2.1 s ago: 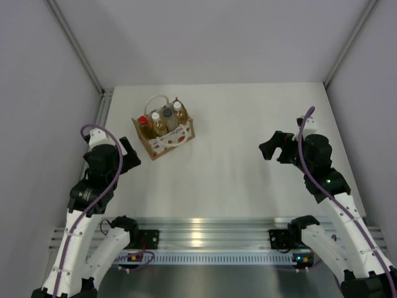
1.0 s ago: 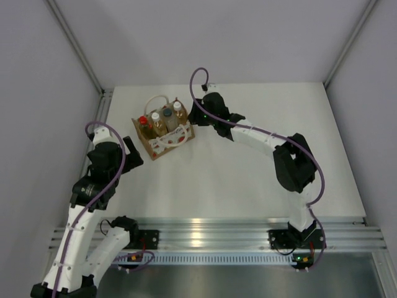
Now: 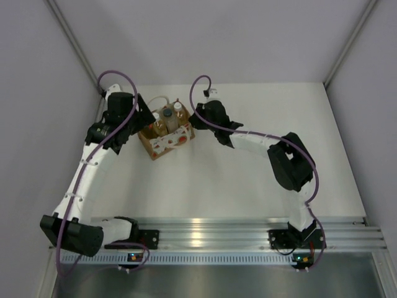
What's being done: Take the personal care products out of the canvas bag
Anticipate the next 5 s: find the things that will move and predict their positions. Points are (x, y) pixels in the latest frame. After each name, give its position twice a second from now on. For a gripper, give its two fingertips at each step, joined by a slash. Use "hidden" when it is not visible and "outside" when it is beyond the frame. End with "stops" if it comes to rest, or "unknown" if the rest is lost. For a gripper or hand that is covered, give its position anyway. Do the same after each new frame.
yellow bottle with red cap: (148, 130) (148, 130) (148, 130) (149, 130) (148, 127) (145, 122) (143, 127) (151, 151) (163, 176) (165, 179) (165, 179)
left gripper: (153, 120)/(138, 130) (156, 119)/(140, 127) (153, 120)/(141, 125) (151, 119)/(143, 123) (149, 114)/(141, 118) (144, 108)/(136, 111) (135, 112)/(128, 116) (145, 137)/(138, 141) (164, 165)/(155, 166) (174, 168)/(145, 169) (169, 134)/(142, 143)

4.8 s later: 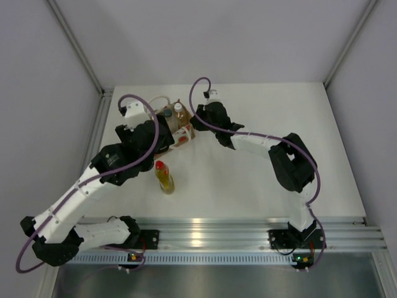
amber bottle with white cap: hidden (161, 129) (161, 129) (161, 128) (161, 128) (159, 127) (158, 123) (166, 118) (190, 158) (190, 174) (215, 185)
left gripper: (171, 143)/(139, 153) (167, 118)/(148, 127) (166, 119)/(153, 124) (164, 119)/(154, 123) (163, 119)/(154, 123) (161, 116)/(151, 119) (155, 109)/(147, 113) (158, 103)/(152, 109) (188, 141)/(179, 145) (191, 164)/(182, 166) (221, 176)/(211, 175)

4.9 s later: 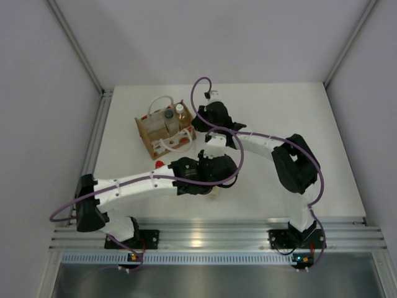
amber bottle with white cap: (213, 184) (232, 187) (231, 188) stops
left gripper: (218, 175)/(208, 174) (239, 179)/(229, 178) (238, 179)/(227, 178) (239, 178)/(221, 175) (244, 167)/(211, 162) (211, 152)/(176, 154) (183, 129)/(157, 138) (181, 118)/(164, 125) (180, 119)/(167, 125) (178, 120)/(167, 124) (175, 118)/(165, 121)

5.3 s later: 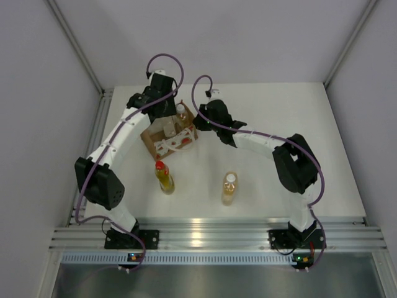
clear bottle with dark cap: (168, 122) (174, 128) (198, 157) hidden hidden hidden (210, 187) stops
left gripper: (171, 114)/(161, 117) (176, 120)/(166, 124) (199, 149)/(189, 152) (208, 161)/(192, 163) (215, 165)/(191, 165) (222, 169)/(190, 168) (208, 164)/(170, 165) (187, 129)/(159, 140) (186, 117)/(167, 126) (189, 116)/(174, 121) (188, 116)/(176, 121)

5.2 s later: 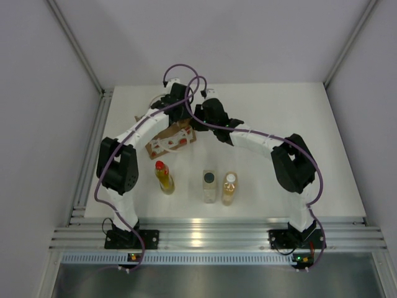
amber bottle with white cap: (184, 120) (183, 120) (179, 121) (177, 117) (166, 104) (161, 112) (173, 139) (184, 162) (183, 172) (186, 179) (188, 181)
left gripper: (187, 117)/(177, 120) (187, 117)/(177, 120) (183, 116)/(174, 119) (180, 110)/(171, 114) (168, 96)/(159, 100) (159, 103)/(153, 112) (169, 125)/(162, 133) (186, 153)/(177, 157) (187, 167)/(177, 169) (189, 171)/(180, 171) (192, 172)/(181, 172)
right gripper: (190, 122)/(192, 125) (190, 122)/(192, 125) (189, 123)/(191, 126) (190, 122)/(192, 125) (189, 120)/(192, 123) (185, 118)/(190, 122) (179, 114)/(193, 121) (211, 110)/(226, 115) (238, 143)/(252, 147) (244, 156)/(259, 159) (245, 157)/(260, 160)

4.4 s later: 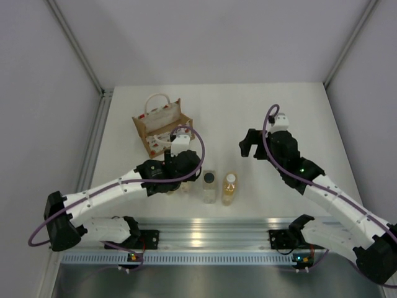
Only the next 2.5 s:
left gripper: (189, 171)/(179, 171) (191, 172)/(181, 172) (195, 163)/(172, 165) (176, 146)/(142, 153) (132, 140)/(108, 152) (116, 149)/(101, 162)
right gripper: (244, 156)/(259, 159) (245, 157)/(260, 160) (248, 159)/(263, 162) (264, 158)/(279, 162) (293, 162)/(309, 169) (306, 176)/(322, 184)

